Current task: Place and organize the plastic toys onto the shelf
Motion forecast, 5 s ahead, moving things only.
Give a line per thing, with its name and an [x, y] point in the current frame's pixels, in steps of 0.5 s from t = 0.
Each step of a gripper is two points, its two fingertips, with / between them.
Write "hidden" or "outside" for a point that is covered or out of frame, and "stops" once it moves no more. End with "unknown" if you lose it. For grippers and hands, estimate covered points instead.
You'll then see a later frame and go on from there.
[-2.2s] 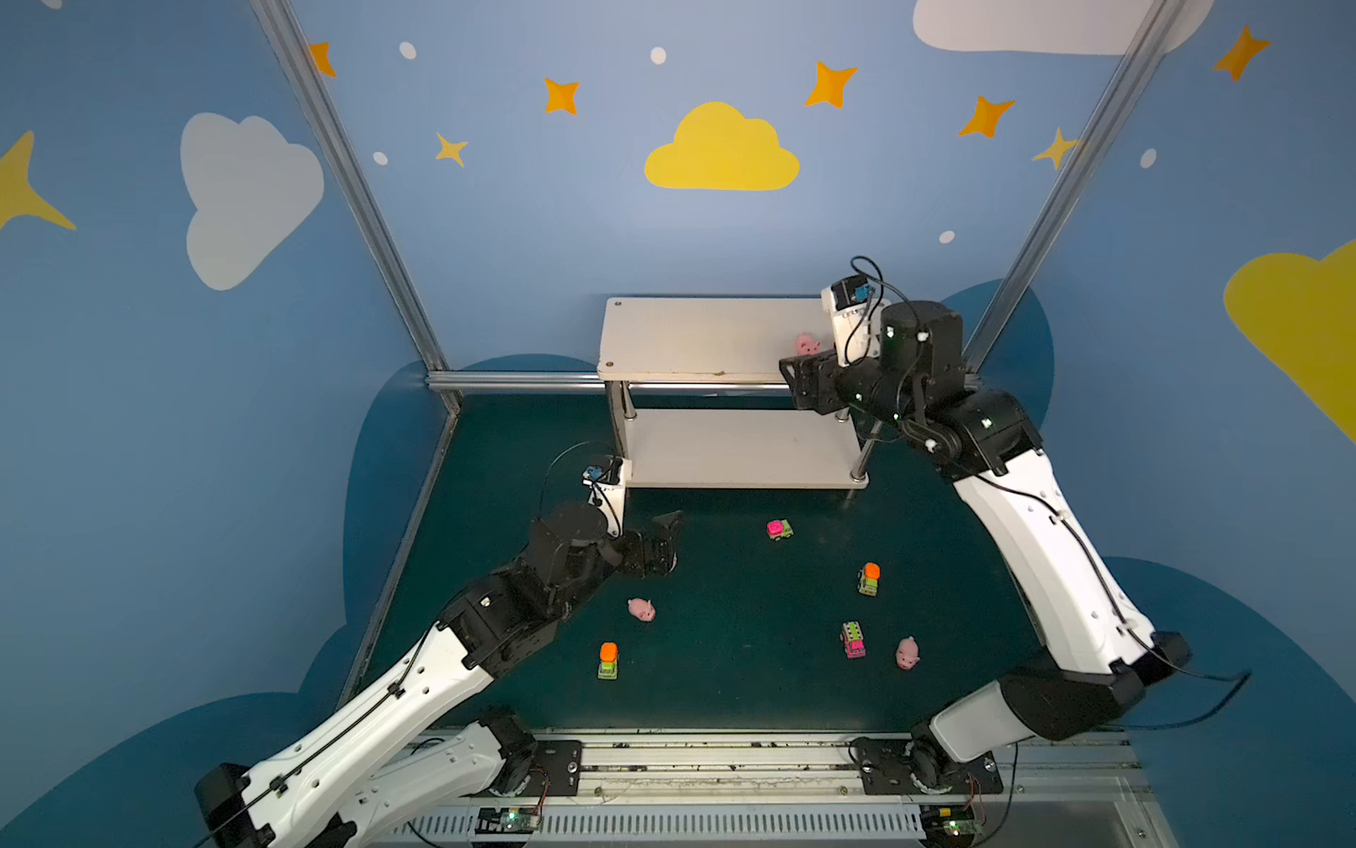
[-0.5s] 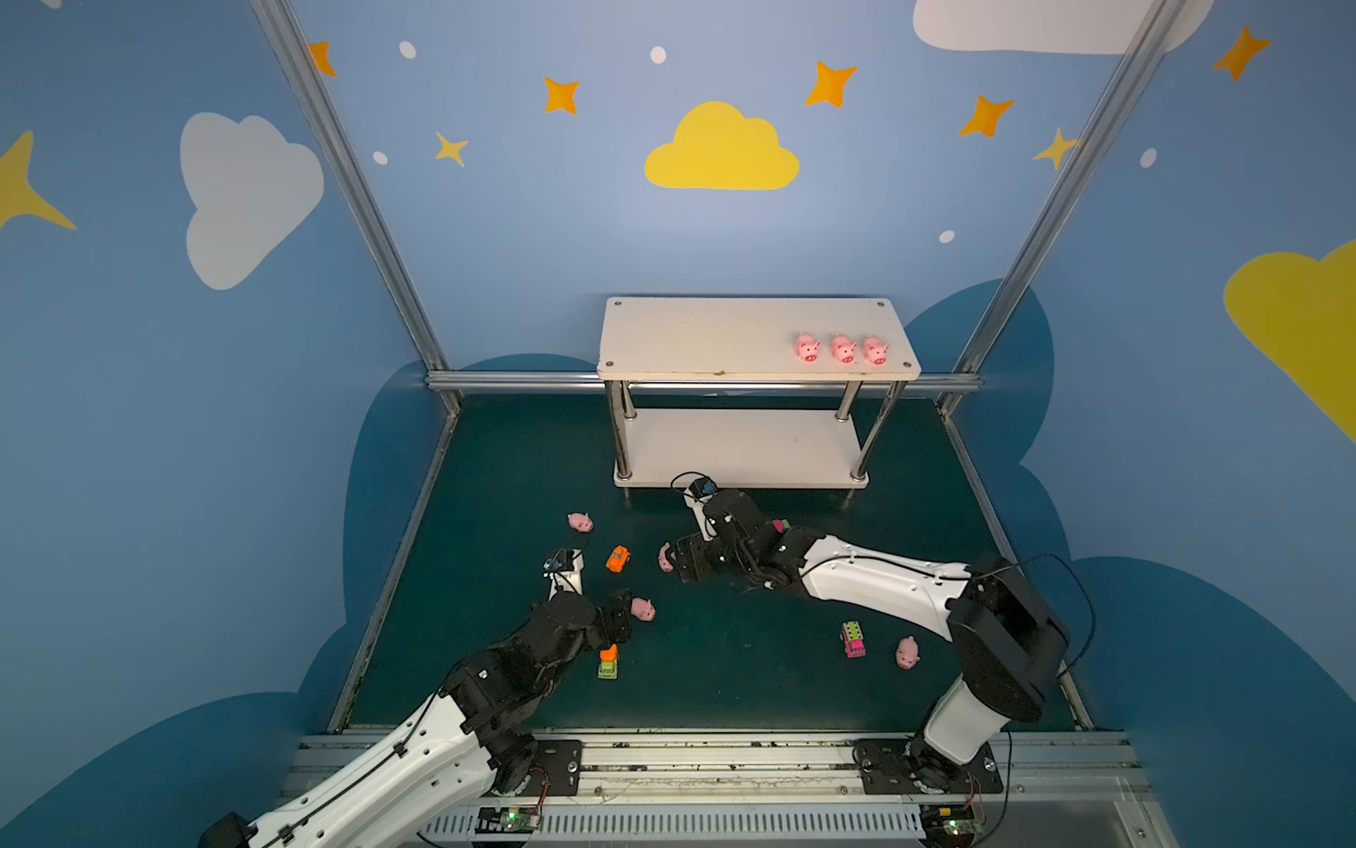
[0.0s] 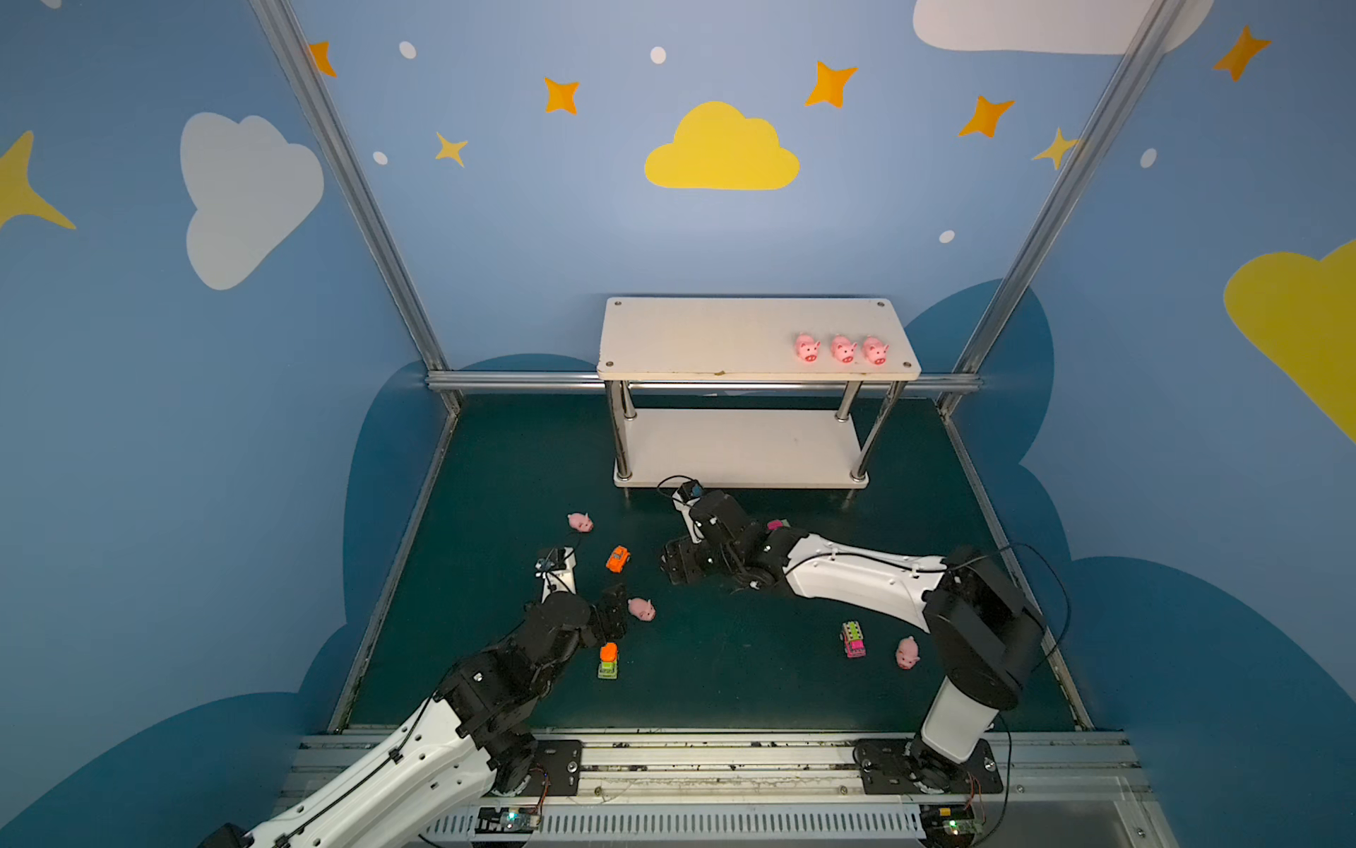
right gripper: [659, 555]/[686, 541] [657, 555]/[684, 543] [657, 555]/[684, 543] [655, 555]/[682, 545] [655, 560]/[682, 549] [652, 562]/[678, 552] [653, 563]/[676, 554] [657, 562]/[676, 555] [657, 562]/[676, 555] [669, 560]/[688, 554] [696, 550]/[715, 544]

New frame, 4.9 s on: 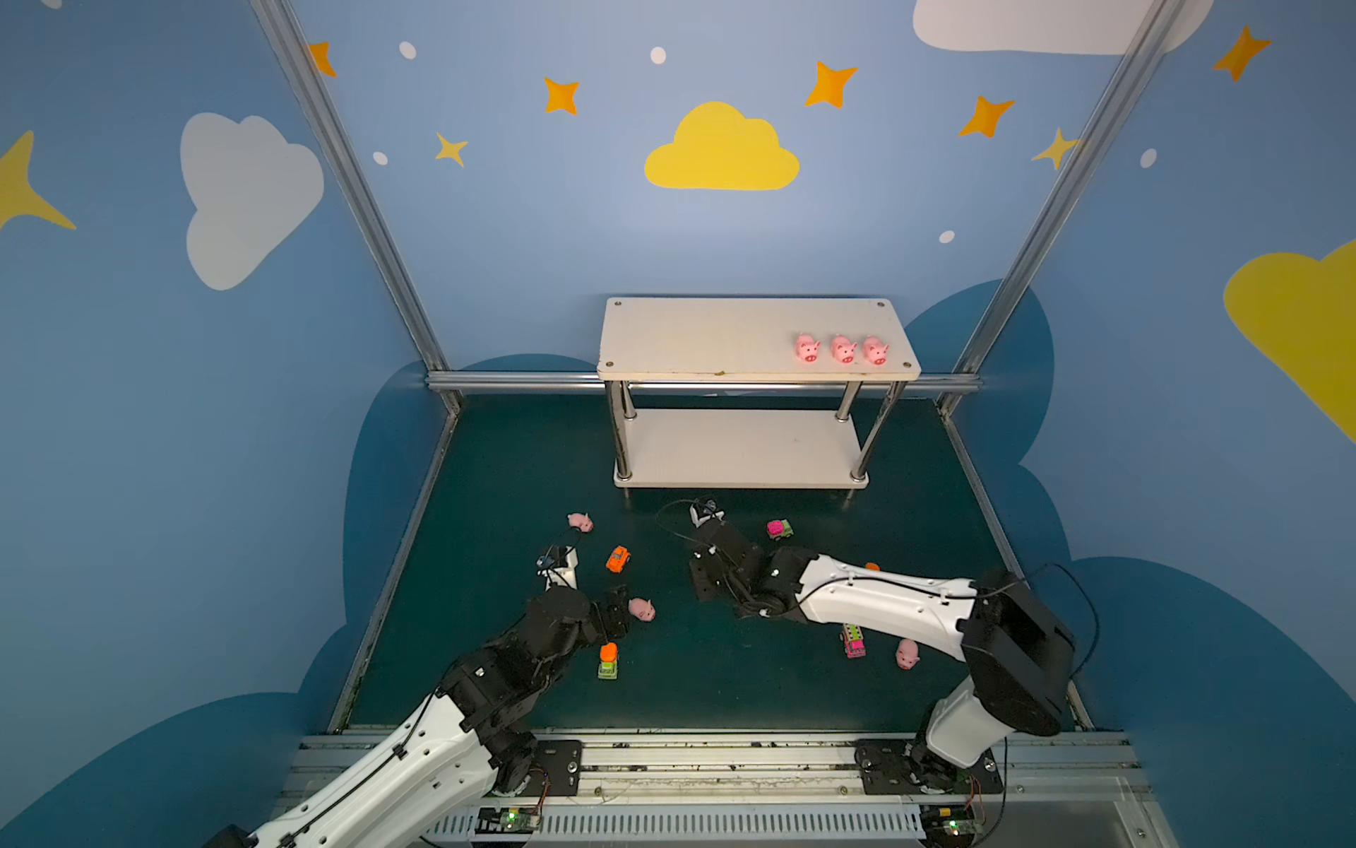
pink toy pig: hidden [748, 496] [779, 413] [766, 336] hidden hidden hidden hidden hidden hidden [763, 350]
left gripper: [591, 591]/[627, 587] [615, 563]/[653, 560] [642, 528]/[682, 532] [652, 514]/[692, 516] [649, 515]/[687, 517] [646, 515]/[685, 515] [644, 513]/[682, 513] [642, 515]/[680, 517] [635, 521]/[673, 521] [618, 551]/[656, 550] [601, 580]/[639, 578]
right gripper: [691, 555]/[710, 549] [727, 516]/[746, 508] [768, 418]/[789, 411] [755, 340]/[777, 335] [750, 343]/[771, 339] [752, 349]/[773, 345] [751, 350]/[776, 347] [737, 345]/[780, 340] [735, 338]/[778, 330] [737, 420]/[778, 413] [736, 502]/[774, 495]

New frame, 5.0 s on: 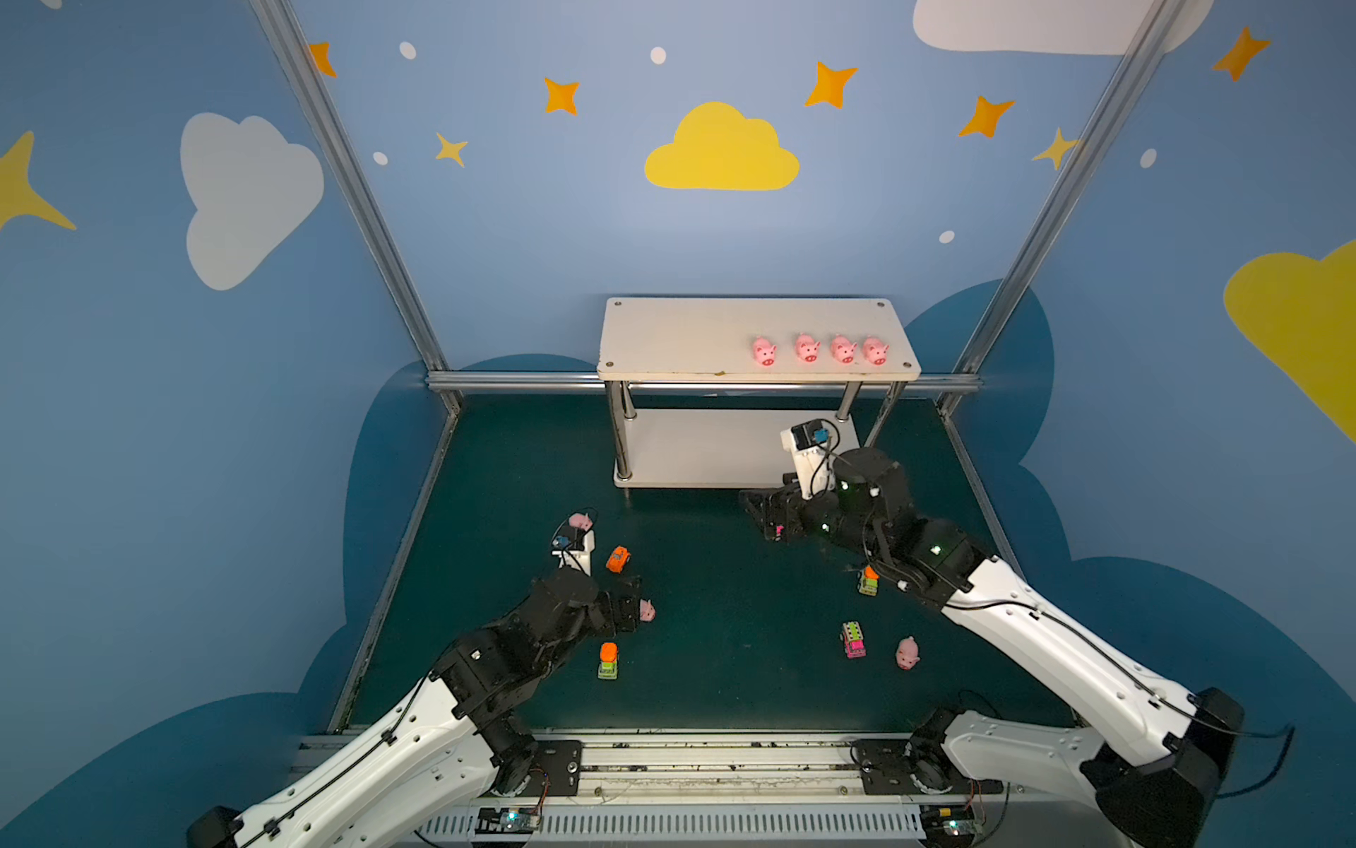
pink toy pig: [642, 608] [642, 608] [642, 608] [642, 608] [640, 608] [638, 608] hidden hidden [716, 350] hidden hidden
left gripper: [602, 579]/[640, 577] [588, 593]/[624, 588] [571, 602]/[606, 594] [559, 608]/[589, 594] [558, 607]/[587, 592] [559, 603]/[587, 589] [570, 589]/[600, 576] [581, 575]/[612, 562] [589, 562]/[623, 551] stops
right gripper: [739, 496]/[778, 490] [695, 571]/[728, 558] [660, 611]/[689, 593] [631, 617]/[657, 598] [630, 616]/[651, 600] [633, 607]/[650, 594] [653, 566]/[671, 555] [672, 525]/[691, 517] [706, 356]/[727, 350] stops

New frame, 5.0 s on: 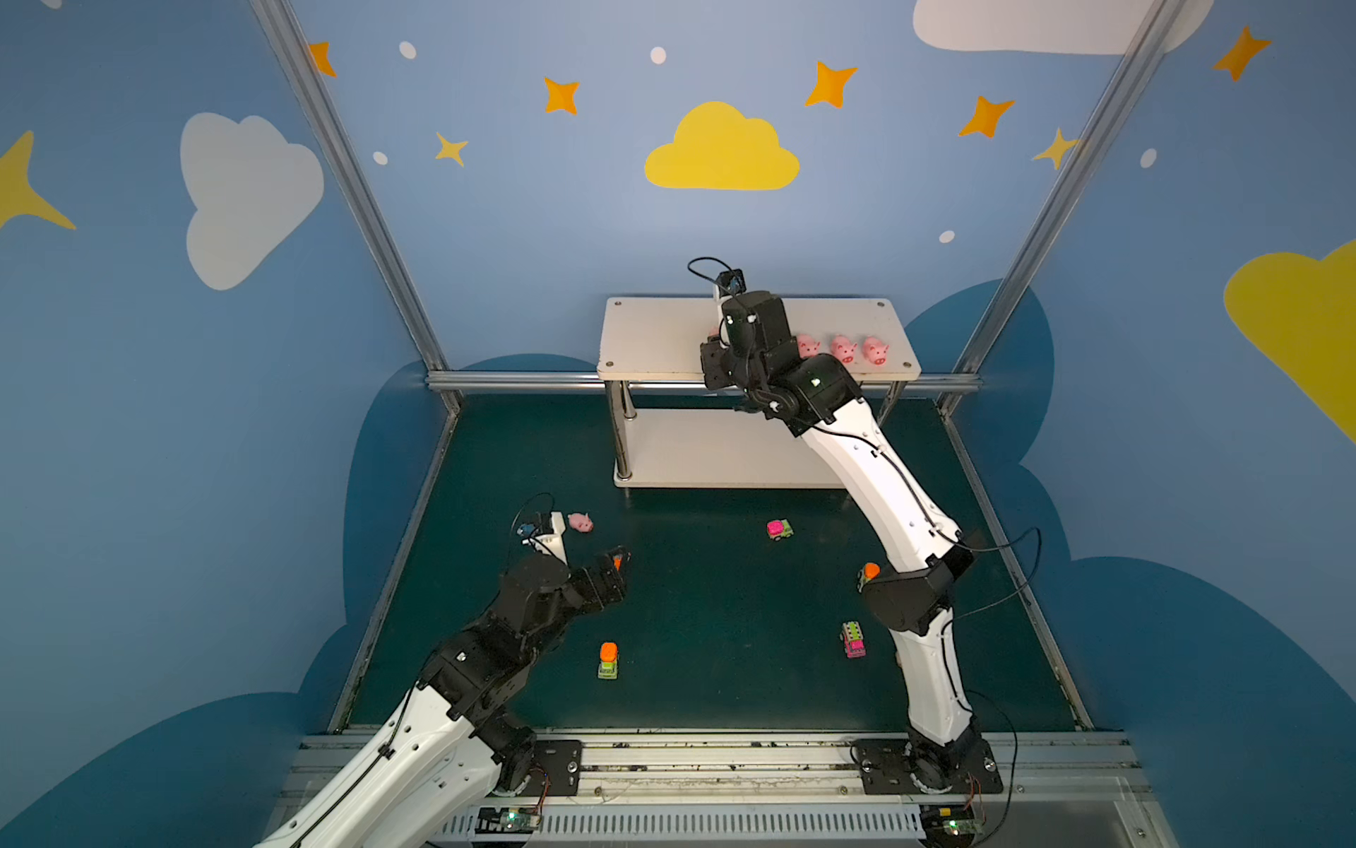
left gripper: [591, 560]/[625, 549] [590, 561]/[624, 550] [588, 562]/[621, 552] [582, 564]/[614, 553] [581, 566]/[613, 553] [582, 551]/[614, 541] [585, 532]/[616, 526] [587, 513]/[619, 511] [574, 522]/[606, 522] stops
right gripper: [703, 350]/[725, 346] [700, 350]/[726, 346] [696, 350]/[728, 346] [692, 348]/[732, 344] [698, 341]/[738, 336] [718, 404]/[758, 399] [741, 485]/[780, 479] [765, 566]/[803, 560] stops

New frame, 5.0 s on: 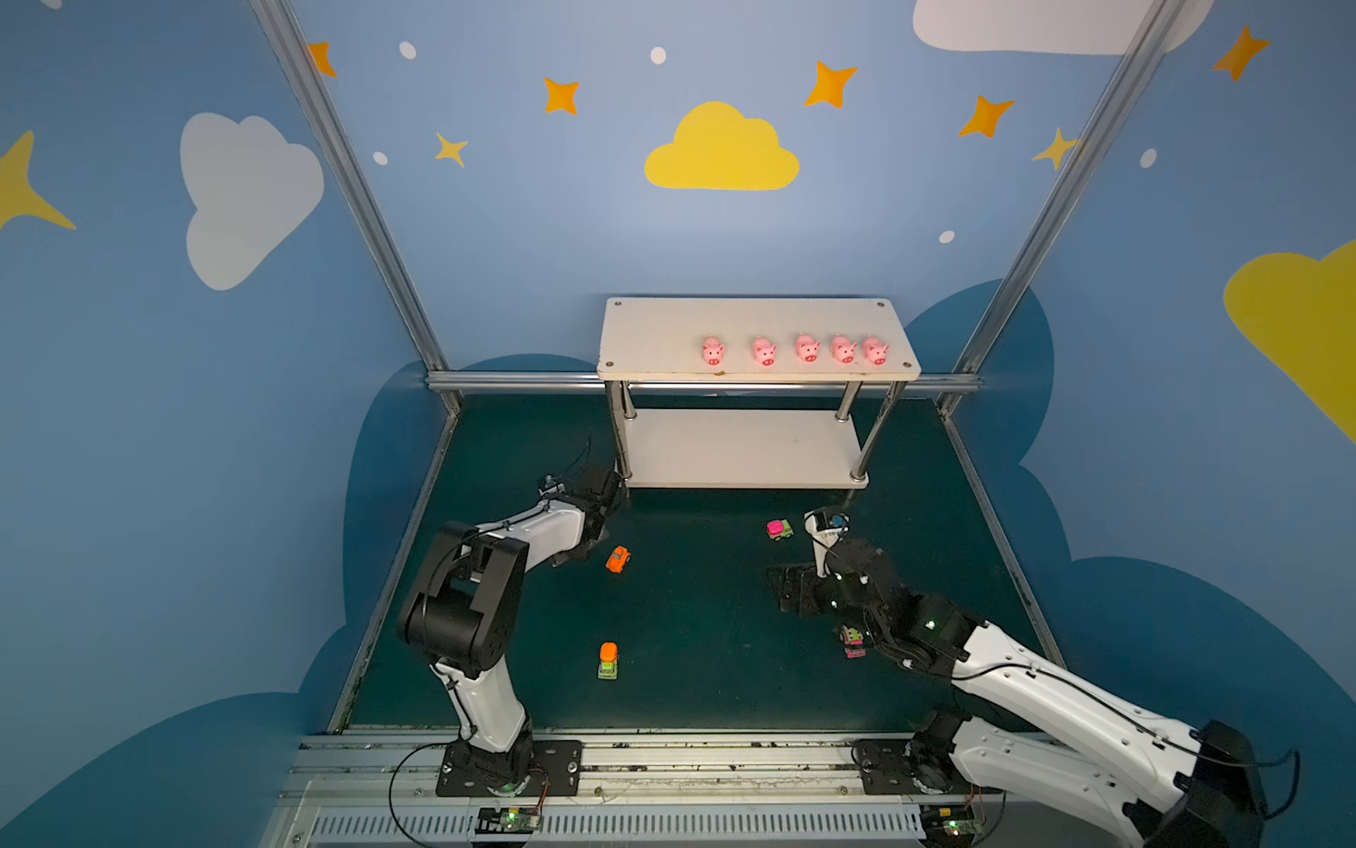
left gripper: [568, 524]/[595, 524] [570, 522]/[593, 524] [572, 522]/[591, 524] [574, 519]/[593, 522] [579, 511]/[599, 513] [585, 462]/[605, 464] [603, 398]/[623, 400] [636, 351]/[655, 353] stops

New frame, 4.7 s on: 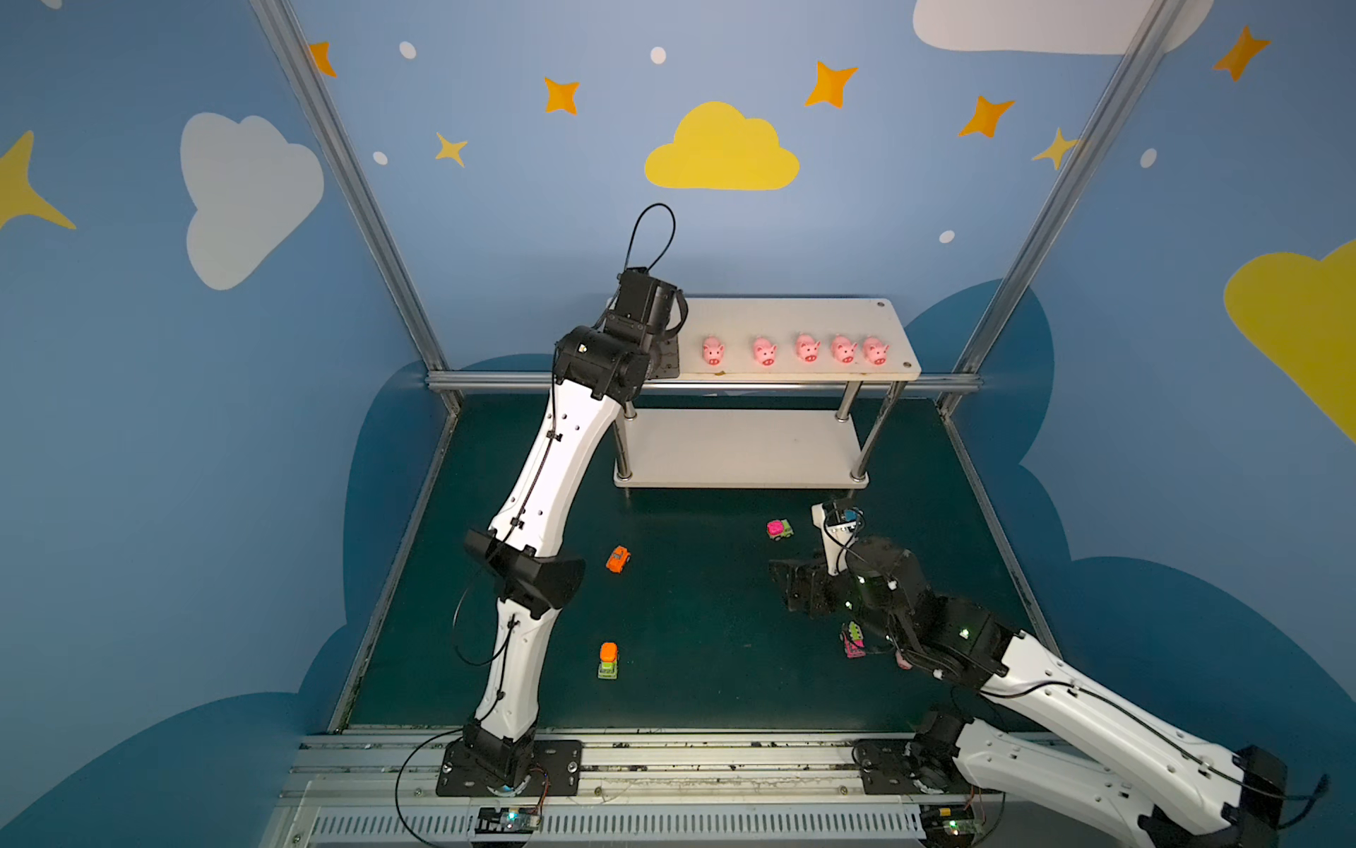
left gripper: [642, 350]/[661, 350] [638, 348]/[667, 348] [642, 339]/[686, 339] [634, 375]/[678, 377] [629, 462]/[671, 461] [625, 549]/[663, 545] [636, 551]/[674, 548] [634, 551]/[672, 547] [627, 552]/[665, 550] [617, 558]/[656, 556] [617, 560]/[655, 560]
right gripper: [767, 564]/[805, 558] [767, 562]/[805, 555] [763, 558]/[801, 551] [767, 562]/[805, 555] [783, 590]/[817, 580] [799, 619]/[828, 604] [816, 635]/[846, 622] [825, 642]/[851, 630] [814, 638]/[836, 629] [773, 628]/[794, 619] [760, 628]/[781, 619]

